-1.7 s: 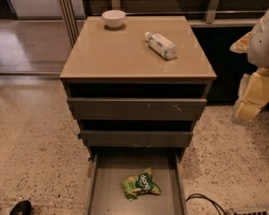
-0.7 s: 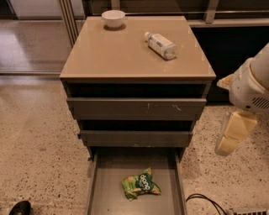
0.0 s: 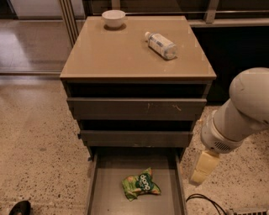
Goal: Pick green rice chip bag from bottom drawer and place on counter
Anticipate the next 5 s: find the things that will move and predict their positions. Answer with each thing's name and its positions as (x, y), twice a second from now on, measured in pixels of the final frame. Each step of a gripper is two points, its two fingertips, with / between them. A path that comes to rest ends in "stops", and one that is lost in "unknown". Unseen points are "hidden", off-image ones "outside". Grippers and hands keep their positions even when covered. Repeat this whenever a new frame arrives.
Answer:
robot gripper: (194, 184)/(200, 122) (188, 191)/(196, 135) (182, 199)/(192, 148) (174, 206)/(185, 160) (165, 210)/(178, 169) (159, 213)/(174, 173) (152, 210)/(168, 173) (144, 206)/(162, 172) (142, 206)/(160, 173) (139, 206)/(156, 174) (134, 209)/(152, 178)

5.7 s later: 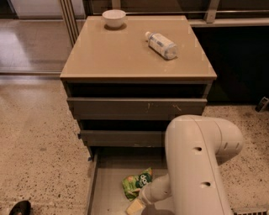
robot gripper: (128, 212)/(146, 184) (128, 212)/(146, 184) (129, 212)/(146, 184) (129, 209)/(147, 184) (133, 207)/(151, 187) (133, 206)/(151, 188) (131, 202)/(149, 187) (130, 200)/(147, 188) (130, 197)/(145, 192) (131, 196)/(144, 197) (130, 197)/(144, 198)

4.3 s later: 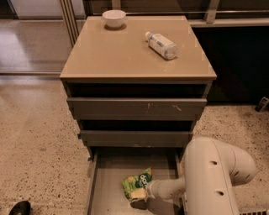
robot gripper: (131, 195)/(144, 197) (130, 197)/(144, 198) (130, 199)/(144, 199) (129, 199)/(143, 198) (127, 198)/(140, 197) (129, 198)/(138, 197) (131, 197)/(136, 196) (131, 197)/(135, 196) (132, 197)/(135, 196) (134, 194)/(138, 194) (138, 190)/(140, 192)

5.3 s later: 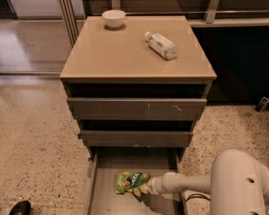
green rice chip bag: (132, 183) (132, 183) (132, 183) (132, 183) (132, 183) (132, 183) (132, 183) (132, 183) (131, 183) (126, 183) (126, 182)
robot gripper: (140, 188)/(142, 191) (140, 188)/(142, 191) (137, 190)/(142, 193) (133, 192)/(142, 197) (131, 194)/(143, 199) (129, 193)/(143, 199) (127, 193)/(142, 199) (127, 192)/(141, 198) (126, 191)/(137, 196) (129, 190)/(135, 193) (132, 188)/(134, 191)

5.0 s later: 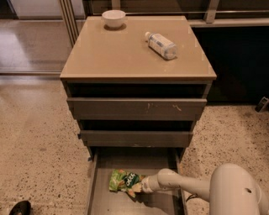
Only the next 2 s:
green rice chip bag: (126, 182) (126, 182) (127, 184) (133, 189) (142, 192)
robot gripper: (132, 188)/(134, 191) (132, 188)/(134, 191) (133, 187)/(135, 190) (138, 181)/(140, 184) (142, 172)/(143, 174)

